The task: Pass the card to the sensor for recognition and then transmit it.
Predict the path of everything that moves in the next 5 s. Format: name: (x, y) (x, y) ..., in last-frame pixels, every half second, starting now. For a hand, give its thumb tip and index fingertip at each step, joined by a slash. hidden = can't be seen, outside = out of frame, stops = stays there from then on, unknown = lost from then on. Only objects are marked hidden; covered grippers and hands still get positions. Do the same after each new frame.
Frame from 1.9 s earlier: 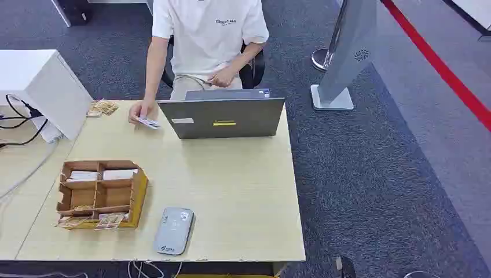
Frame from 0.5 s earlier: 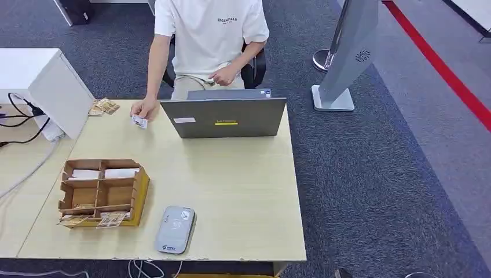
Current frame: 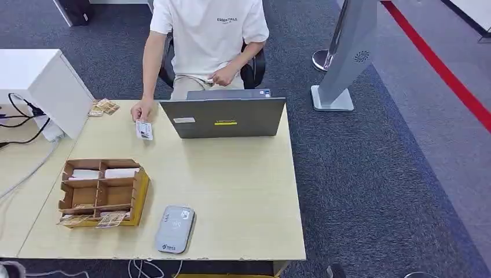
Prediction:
white ID card: (144, 130) (77, 98) (89, 96) (99, 96) (97, 96) (96, 89) (104, 89) (116, 98) (150, 121) (147, 154) (145, 187)
robot hand: outside outside outside (99, 78)/(103, 52) (99, 84)/(101, 64) (99, 85)/(101, 73) (106, 89)/(108, 78) (119, 98)/(121, 86) (152, 125)/(159, 116) (149, 157)/(155, 147) (148, 190)/(154, 181)
human hand on the left: (143, 121)/(136, 121) (79, 91)/(74, 89) (91, 89)/(86, 90) (99, 90)/(97, 91) (99, 91)/(96, 91) (108, 96)/(102, 98) (127, 107)/(119, 108) (146, 116)/(139, 116) (152, 118)/(143, 118) stops

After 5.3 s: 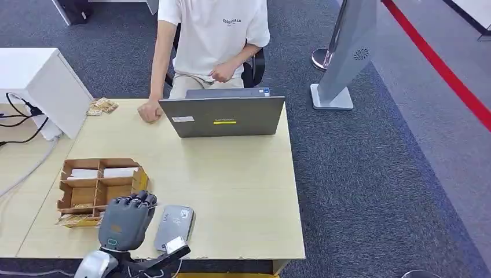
white ID card: (143, 207) (146, 218) (154, 225) (159, 229) (160, 231) (157, 228) (130, 205) (89, 164) (79, 137) (101, 126) (130, 118)
robot hand: (147, 210)/(153, 200) (151, 220)/(157, 211) (158, 226)/(165, 218) (164, 230)/(171, 222) (165, 231)/(172, 224) (161, 229)/(168, 221) (134, 207)/(138, 197) (93, 167)/(94, 157) (79, 141)/(80, 129) (82, 140)/(80, 118) (89, 147)/(84, 110)
human hand on the left: (153, 120)/(146, 121) (153, 120)/(146, 121) (153, 120)/(147, 121) (154, 120)/(147, 121) (154, 120)/(148, 121) (154, 120)/(148, 121) (154, 120)/(147, 121) (154, 120)/(147, 120) (152, 120)/(144, 120) (164, 107)/(158, 108) (180, 91)/(175, 93)
human hand on the right: (209, 73)/(211, 78) (206, 72)/(208, 77) (195, 42)/(192, 47) (184, 0)/(173, 4) (183, 0)/(171, 4) (176, 12)/(164, 16) (143, 71)/(139, 84) (106, 118)/(111, 141) (86, 124)/(87, 134) (105, 120)/(105, 126) (134, 113)/(134, 118)

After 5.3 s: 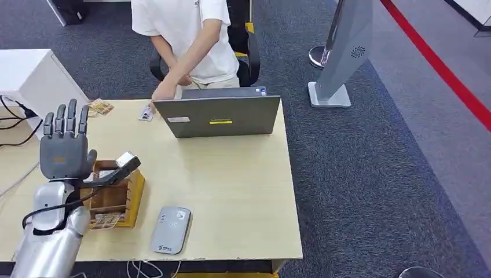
robot hand: (94, 151)/(86, 106) (101, 166)/(99, 122) (111, 182)/(115, 138) (129, 202)/(139, 158) (136, 219)/(149, 175) (135, 233)/(150, 189) (132, 235)/(144, 191) (128, 235)/(135, 191) (124, 234)/(127, 190) (114, 237)/(110, 192) (112, 235)/(106, 190)
human hand on the left: (189, 81)/(186, 84) (196, 80)/(192, 84) (202, 79)/(196, 84) (201, 78)/(196, 83) (193, 80)/(188, 85) (179, 83)/(175, 88) (177, 84)/(173, 89) (177, 84)/(173, 90) (177, 84)/(173, 90) (181, 84)/(176, 89) (180, 70)/(181, 75)
human hand on the right: (152, 108)/(152, 113) (165, 80)/(163, 85) (174, 56)/(171, 62) (165, 49)/(161, 55) (158, 45)/(153, 51) (152, 44)/(147, 49) (150, 43)/(145, 49) (148, 43)/(143, 50) (147, 42)/(142, 50) (143, 37)/(138, 42) (138, 35)/(134, 39)

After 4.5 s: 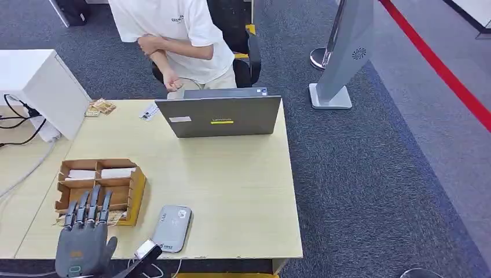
small card in clear wrapper: (110, 220) (110, 220) (110, 220) (110, 220) (110, 220) (110, 220) (111, 219) (110, 213) (108, 205) (106, 197) (110, 187)
robot hand: (114, 237)/(110, 192) (112, 235)/(106, 190) (109, 232)/(103, 187) (107, 230)/(101, 185) (111, 229)/(105, 185) (112, 227)/(107, 187) (112, 222)/(111, 201) (111, 216)/(113, 205) (109, 208)/(112, 198) (107, 200)/(112, 191) (110, 192)/(116, 184)
human hand on the left: (181, 84)/(176, 89) (180, 70)/(181, 75) (179, 57)/(187, 61) (180, 47)/(191, 51) (187, 51)/(193, 54) (190, 52)/(195, 55) (190, 52)/(195, 55) (193, 58)/(197, 62) (197, 68)/(201, 73) (201, 78)/(204, 84) (201, 78)/(204, 84)
human hand on the right: (143, 37)/(138, 42) (138, 35)/(134, 39) (134, 34)/(130, 36) (130, 33)/(127, 34) (130, 32)/(127, 33) (130, 32)/(127, 33) (130, 32)/(127, 33) (133, 56)/(129, 58) (138, 96)/(133, 99) (143, 136)/(137, 140) (140, 136)/(130, 139)

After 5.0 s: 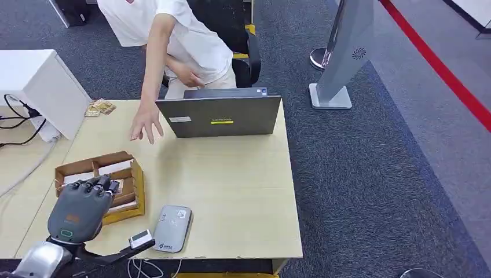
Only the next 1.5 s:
small card in clear wrapper: (110, 187) (104, 137) (110, 134) (117, 131)
robot hand: (110, 192)/(116, 184) (107, 142)/(110, 133) (114, 141)/(118, 124) (121, 141)/(126, 115)
human hand on the right: (140, 136)/(130, 139) (112, 114)/(132, 141) (115, 120)/(127, 137) (119, 125)/(123, 133)

